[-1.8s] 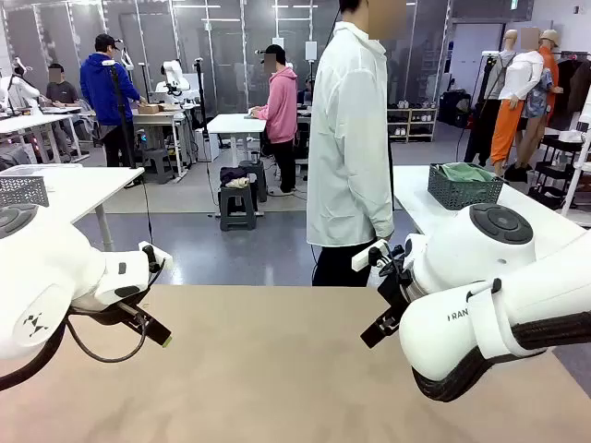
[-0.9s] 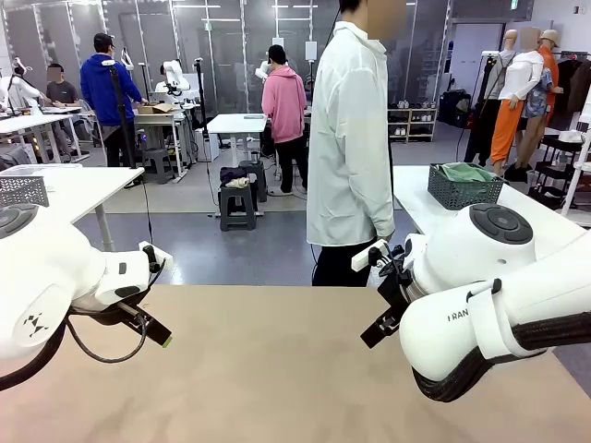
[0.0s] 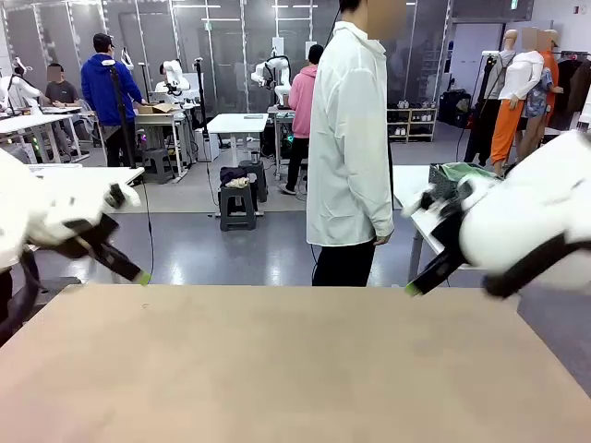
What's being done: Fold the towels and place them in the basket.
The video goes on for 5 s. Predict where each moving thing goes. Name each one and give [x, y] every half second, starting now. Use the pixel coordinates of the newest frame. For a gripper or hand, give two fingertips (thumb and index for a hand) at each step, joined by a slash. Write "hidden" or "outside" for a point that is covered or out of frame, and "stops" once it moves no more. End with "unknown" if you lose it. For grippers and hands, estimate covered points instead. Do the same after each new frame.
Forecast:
green towel: [466, 174] [466, 174] [466, 174] [466, 174] [466, 174] [466, 174] [466, 174] [466, 174] [464, 174] [451, 174] [447, 145]
dark grey perforated basket: [465, 187] [465, 187] [465, 187] [465, 187] [465, 187] [465, 187] [465, 187] [465, 187] [462, 187] [447, 186] [448, 158]
hand on the left: [388, 241]/[377, 245] [389, 245]/[378, 249] [390, 249]/[379, 253] [391, 257]/[379, 261] [392, 259]/[379, 264] [391, 242]/[378, 247] [395, 232]/[382, 238] [420, 213]/[410, 221] [464, 181]/[460, 192] [464, 175]/[462, 185] [464, 147]/[465, 156]
robot's left gripper: [152, 291]/[129, 272] [92, 209]/[82, 190] [52, 195]/[51, 175] [56, 197]/[54, 177] [37, 179]/[37, 158] [8, 143]/[14, 121] [2, 139]/[9, 118] [1, 140]/[7, 119] outside/[7, 116] [4, 133]/[19, 115] [3, 133]/[20, 116]
robot's right gripper: [427, 276]/[401, 299] [495, 199]/[482, 223] [525, 184]/[527, 208] [522, 183]/[522, 205] [544, 167]/[549, 190] [582, 130]/outside [587, 125]/outside [589, 127]/outside [582, 123]/outside [576, 121]/outside [575, 127]/outside

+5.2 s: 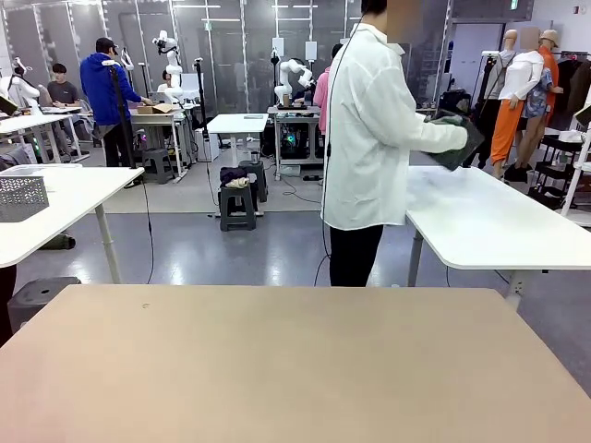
green towel: [448, 126] [443, 144] [443, 165] [443, 165] [443, 165] [443, 165] [443, 165] [443, 165] [443, 165] [443, 164] [449, 140]
dark grey perforated basket: [452, 140] [462, 126] [470, 113] [471, 142] [483, 196] [538, 220] stops
hand on the left: [464, 129]/[466, 138] [475, 121]/[475, 128] [479, 107]/[482, 113] [470, 135]/[473, 144] [469, 186]/[470, 198] [377, 242]/[364, 252] [375, 240]/[362, 250] [394, 246]/[380, 256] [398, 240]/[387, 250] [382, 252]/[368, 262] [430, 191]/[425, 203]
hand on the right: [428, 117]/[432, 118] [434, 112]/[439, 113] [440, 102]/[445, 105] [445, 123]/[450, 125] [455, 171]/[464, 170] [503, 197]/[514, 192] [479, 201]/[489, 197] [429, 190]/[436, 187] [434, 162]/[440, 157] [439, 162]/[442, 157] [447, 103]/[453, 100]
robot's left gripper: [2, 132]/[20, 116] [7, 131]/[26, 116] [13, 131]/[31, 117] [13, 130]/[32, 117] [11, 126]/[31, 113] [11, 123]/[32, 112] [9, 124]/[30, 114] [9, 127]/[31, 117] [6, 133]/[29, 123] stops

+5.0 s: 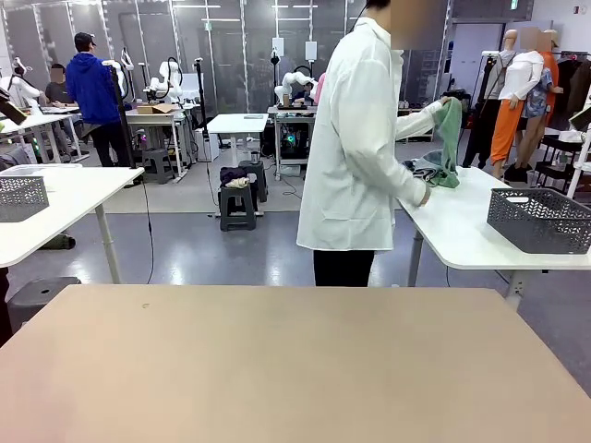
green towel: [449, 140] [406, 188] [359, 204] [310, 213] [261, 222] [250, 280] [258, 383] [261, 373] stops
hand on the left: [430, 191]/[425, 203] [403, 166]/[401, 175] [344, 166]/[341, 176] [277, 172]/[273, 183] [210, 178]/[205, 190] [174, 214]/[161, 233] [208, 320]/[203, 343] [217, 307]/[212, 328] [227, 298]/[222, 314] [238, 289]/[232, 299] [263, 283]/[256, 291]
hand on the right: [447, 103]/[453, 100] [404, 146]/[411, 149] [374, 161]/[378, 167] [347, 170]/[347, 177] [320, 179]/[316, 187] [341, 198]/[334, 207] [331, 312]/[324, 327] [332, 302]/[328, 318] [339, 278]/[339, 291] [345, 254]/[351, 265] [348, 233]/[354, 241]
robot's right gripper: [569, 131]/outside [569, 131]/outside [569, 131]/outside [569, 131]/outside [569, 131]/outside [568, 128]/outside [574, 111]/outside stops

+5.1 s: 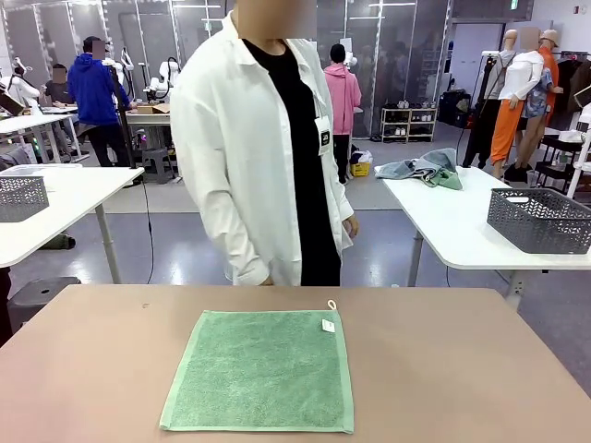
grey towel: [403, 170] [403, 170] hidden hidden hidden hidden hidden [420, 187] [419, 190] [424, 188] [476, 139]
hand on the left: [272, 282]/[265, 291] [307, 271]/[295, 280] [372, 228]/[361, 237] [361, 236]/[350, 243] outside outside outside [428, 151]/[426, 161] [433, 174]/[428, 183] [453, 168]/[450, 177] [488, 110]/[490, 118]
hand on the right: [347, 231]/[352, 237] [377, 192]/[383, 197] outside outside outside outside outside [424, 139]/[431, 138] [416, 149]/[422, 146] [426, 144]/[433, 143] [452, 101]/[459, 100]
robot's left gripper: [5, 125]/[28, 116] [121, 147]/[143, 133] [107, 233]/[132, 211] [89, 267]/[117, 238] [93, 270]/[121, 241] [118, 337]/[142, 296] [147, 416]/[165, 365] [157, 426]/[175, 377] [159, 429]/[179, 381] [159, 432]/[179, 384] [168, 441]/[186, 394]
robot's right gripper: [572, 107]/outside [433, 114]/[440, 122] [386, 201]/[383, 224] [384, 245]/[388, 274] [384, 245]/[388, 274] [376, 285]/[378, 323] [340, 354]/[338, 402] [331, 385]/[332, 434] [334, 399]/outside [338, 394]/outside [331, 399]/outside

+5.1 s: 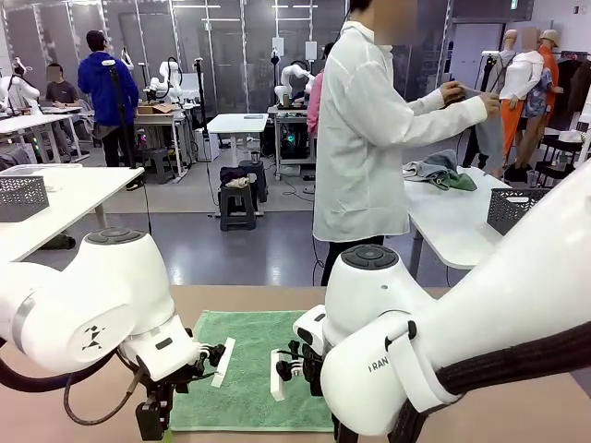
green towel: [262, 371] [262, 371] [262, 371] [262, 371] [262, 371] [262, 371] [262, 372] [262, 372] [262, 372] [264, 360] [264, 349]
grey towel: [489, 127] [449, 192] [432, 205] [434, 203] [435, 203] [437, 204] [435, 199] [432, 192] [432, 189] [435, 197] hidden
hand on the left: [496, 96]/[499, 104] [451, 183]/[445, 195] [422, 198]/[413, 209] [455, 191]/[450, 201] [460, 198]/[456, 208] [437, 202]/[432, 212] [398, 211]/[390, 220] [386, 232]/[377, 240] [391, 234]/[381, 242] outside outside
hand on the right: [458, 90]/[464, 90] [421, 155]/[427, 154] outside outside outside outside [419, 182]/[425, 183] [424, 173]/[432, 170] [431, 168]/[442, 166] [440, 185]/[452, 183] [435, 199]/[445, 196]
robot's left gripper: [168, 441]/[186, 395] outside/[179, 403] outside/[176, 409] outside/[175, 412] outside/[174, 413] [170, 428]/[171, 424] [171, 427]/[172, 424] [171, 427]/[172, 424] [171, 427]/[172, 423] [176, 388]/[177, 385] [186, 348]/[187, 345]
robot's right gripper: [331, 402]/outside [337, 404]/outside [341, 404]/outside [341, 406]/outside [341, 409]/[342, 439] [341, 413]/[342, 440] [343, 420]/[343, 437] [342, 424]/[343, 429] [342, 424]/[342, 428] [341, 385]/[341, 388] [335, 345]/[335, 347]

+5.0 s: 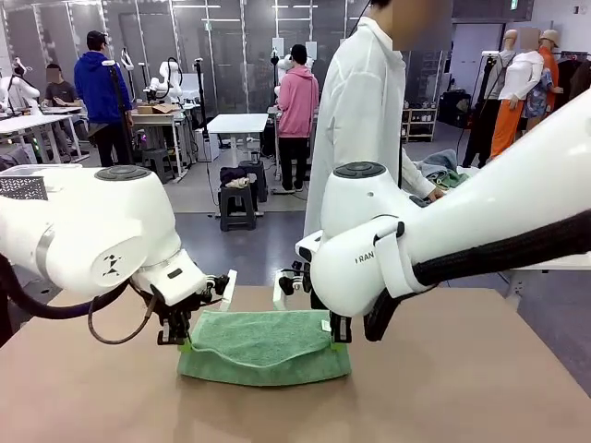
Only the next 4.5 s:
green towel: [264, 349] [265, 346] [266, 340] [267, 334] stops
hand on the left: outside outside outside outside outside [491, 229]/[488, 236] [491, 239]/[488, 249] outside outside outside
robot's left gripper: [186, 348]/[187, 345] [194, 331]/[194, 329] [201, 317]/[201, 315] [212, 305]/[212, 303] [205, 310]/[205, 308] [206, 316]/[205, 305] [197, 299]/[196, 277] [164, 294]/[172, 265] [155, 304]/[165, 275] [173, 302]/[183, 275]
robot's right gripper: [335, 345]/[335, 347] [328, 327]/[328, 330] [328, 308]/[328, 310] [330, 305]/[330, 307] [334, 311]/[334, 313] [333, 301]/[332, 314] [334, 283]/[332, 305] [361, 276]/[352, 304] [384, 317]/[350, 321] [387, 309]/[355, 320]

